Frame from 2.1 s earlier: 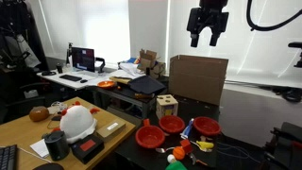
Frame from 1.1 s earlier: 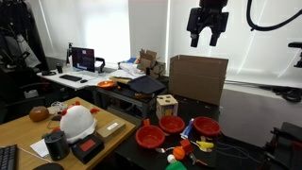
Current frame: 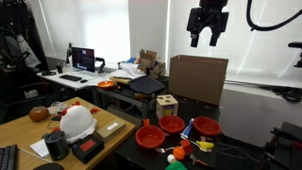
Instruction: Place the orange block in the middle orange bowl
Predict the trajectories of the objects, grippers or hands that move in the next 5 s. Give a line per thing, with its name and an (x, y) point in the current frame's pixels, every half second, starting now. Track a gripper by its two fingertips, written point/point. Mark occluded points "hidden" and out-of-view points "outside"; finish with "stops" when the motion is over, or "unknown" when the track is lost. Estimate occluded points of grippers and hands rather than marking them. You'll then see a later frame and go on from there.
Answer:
gripper: (210, 46)/(193, 46) (206, 46)/(190, 48) (191, 63)/(180, 68) (188, 76)/(182, 82) (185, 79)/(181, 85) (184, 91)/(180, 99) (190, 107)/(187, 117) (191, 114)/(191, 126) (189, 118)/(191, 129) (185, 119)/(189, 129) (181, 114)/(185, 123)

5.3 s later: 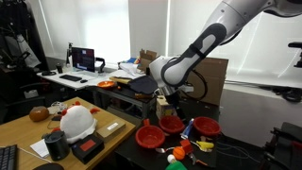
gripper: (181, 115)/(185, 123) (182, 114)/(186, 123) (182, 114)/(185, 123) (182, 114)/(185, 123) (183, 117)/(186, 126) (180, 125)/(184, 134) (180, 139)/(185, 148) (182, 139)/(186, 149) (182, 142)/(187, 151) (186, 147)/(189, 152) (185, 146)/(188, 151)

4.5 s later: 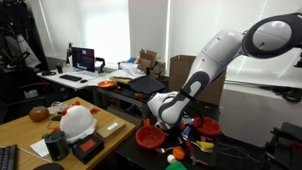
red-orange block: (188, 147) (187, 146) (188, 140) (188, 133) (191, 130) (200, 133) (212, 134) (219, 131) (222, 126) (212, 113) (203, 99)
gripper: (186, 147)/(189, 152) (185, 146)/(188, 152) (184, 139)/(187, 144) (184, 133)/(187, 138) (188, 129)/(190, 134) (198, 133)/(198, 137) (211, 133)/(209, 137) (219, 131)/(216, 134) (222, 125)/(217, 128) (222, 123)/(217, 126) (206, 100)/(201, 102)

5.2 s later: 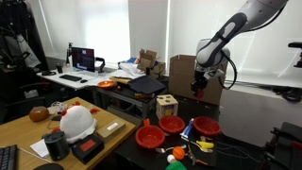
red-orange block: (199, 94) (187, 106) (182, 108) (178, 108) (177, 111) (175, 112) (172, 113) (172, 115) (172, 119) (171, 121) (170, 122)
gripper: (200, 94)/(196, 96) (188, 106)/(184, 108) (183, 108)/(179, 110) (178, 108)/(174, 110) (176, 110)/(172, 113) (176, 113)/(172, 115) (172, 111)/(168, 114) (173, 115)/(169, 118) (173, 119)/(169, 122) (172, 122)/(169, 125) (171, 123)/(167, 126)

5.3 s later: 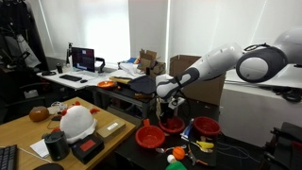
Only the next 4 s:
gripper: (171, 124)/(167, 127) (170, 121)/(164, 127) (166, 118)/(161, 125) (166, 113)/(161, 121) (168, 111)/(164, 119) (173, 109)/(171, 117) (181, 112)/(180, 120) (194, 117)/(196, 127) (216, 122)/(221, 135)

